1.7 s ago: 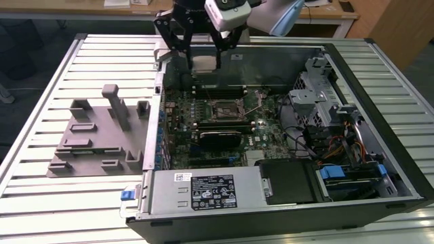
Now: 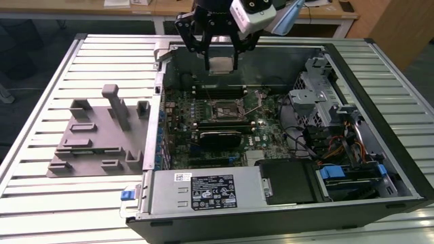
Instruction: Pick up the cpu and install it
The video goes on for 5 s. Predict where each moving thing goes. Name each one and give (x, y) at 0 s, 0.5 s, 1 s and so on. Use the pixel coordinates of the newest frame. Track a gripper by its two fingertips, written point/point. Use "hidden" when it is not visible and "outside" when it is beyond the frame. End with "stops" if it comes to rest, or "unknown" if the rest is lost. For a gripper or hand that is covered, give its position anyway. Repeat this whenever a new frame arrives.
square silver cpu: (221, 65) (227, 67) (230, 70) (231, 74) (231, 77) (230, 81) (229, 84) (229, 86) (229, 89) (228, 92) (228, 94)
gripper: (232, 73)/(210, 74) (238, 75)/(215, 75) (241, 78)/(219, 79) (241, 82)/(220, 82) (241, 85)/(219, 85) (240, 88)/(219, 88) (240, 91)/(219, 91) (239, 93)/(219, 94) (239, 96)/(218, 96) (238, 99)/(218, 99) (237, 100)/(218, 101)

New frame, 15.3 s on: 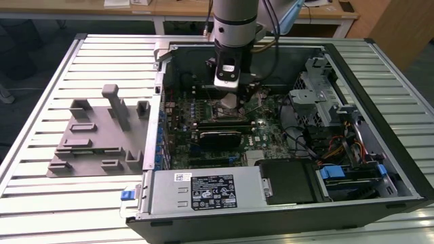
gripper: (238, 110)/(224, 101) (237, 111)/(225, 102) (236, 112)/(225, 102) (236, 113)/(226, 102) (235, 114)/(226, 102) (234, 114)/(227, 103) (233, 115)/(227, 103) stops

